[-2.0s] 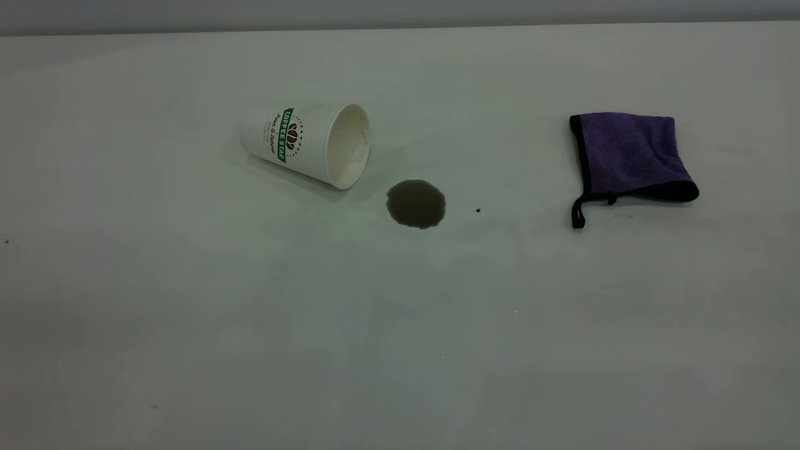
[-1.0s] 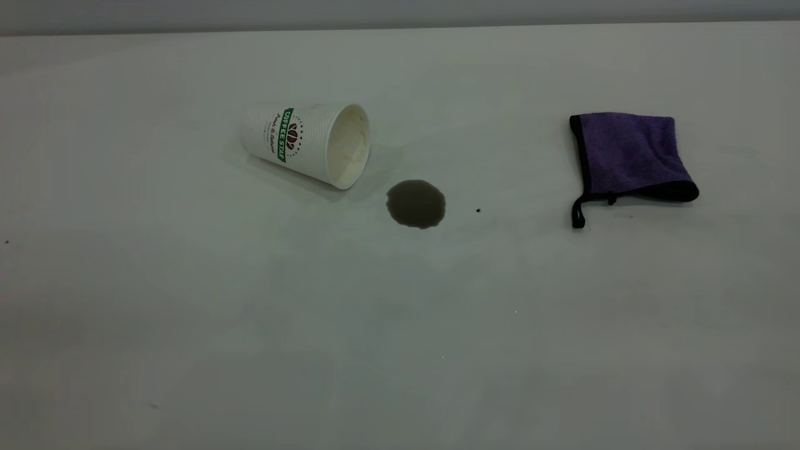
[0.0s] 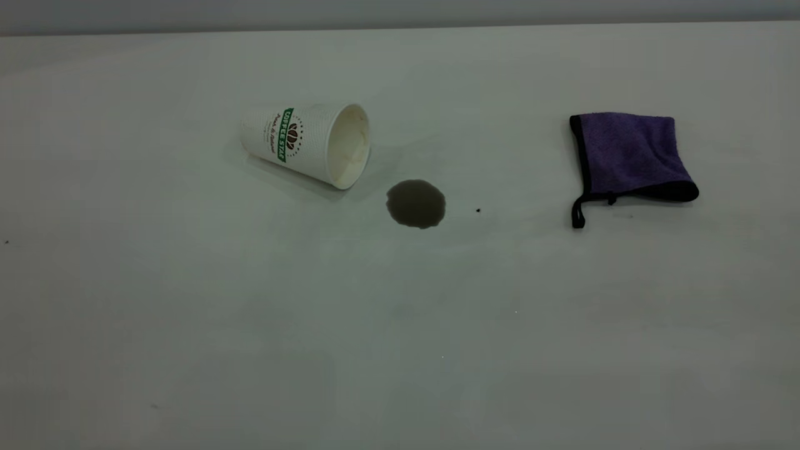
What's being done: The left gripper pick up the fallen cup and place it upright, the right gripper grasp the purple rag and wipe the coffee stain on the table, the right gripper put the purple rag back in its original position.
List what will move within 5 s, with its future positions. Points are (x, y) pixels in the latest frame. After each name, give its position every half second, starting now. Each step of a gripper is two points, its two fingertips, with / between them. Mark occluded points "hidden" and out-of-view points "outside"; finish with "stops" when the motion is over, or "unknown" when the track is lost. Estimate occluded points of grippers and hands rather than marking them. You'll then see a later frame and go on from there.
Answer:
white paper coffee cup: (310, 145) (310, 145) (310, 145) (310, 145) (311, 136) (317, 82) (323, 27) (329, 52) (334, 78) stops
left gripper: outside outside (258, 22)/(308, 3) (293, 58)/(328, 54) (344, 108)/(358, 125) outside outside (289, 9)/(298, 6) (298, 39)/(312, 36) outside outside

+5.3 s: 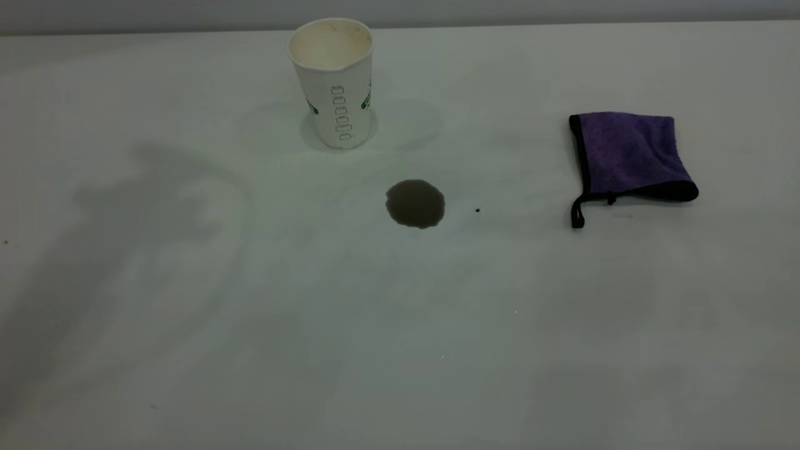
right gripper: outside outside outside outside outside outside outside outside outside (679, 120)/(744, 105) (655, 131)/(700, 125)

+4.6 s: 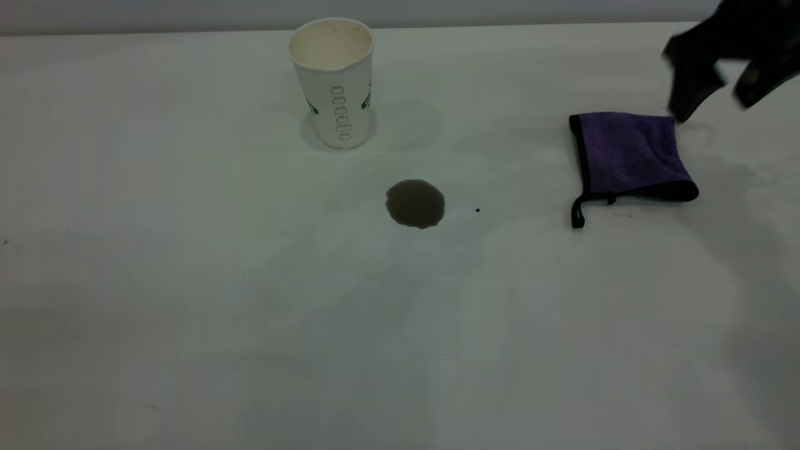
purple rag with black trim: (630, 157) (627, 157) (619, 157) (450, 225) (340, 250) (426, 192) (576, 156) (650, 160) stops
right gripper: (679, 120)/(744, 105) (646, 136)/(683, 133) (610, 150)/(621, 159) (443, 211)/(454, 220) (332, 239)/(344, 248) (422, 184)/(433, 190) (584, 134)/(603, 138) (702, 61)/(764, 59) outside outside outside

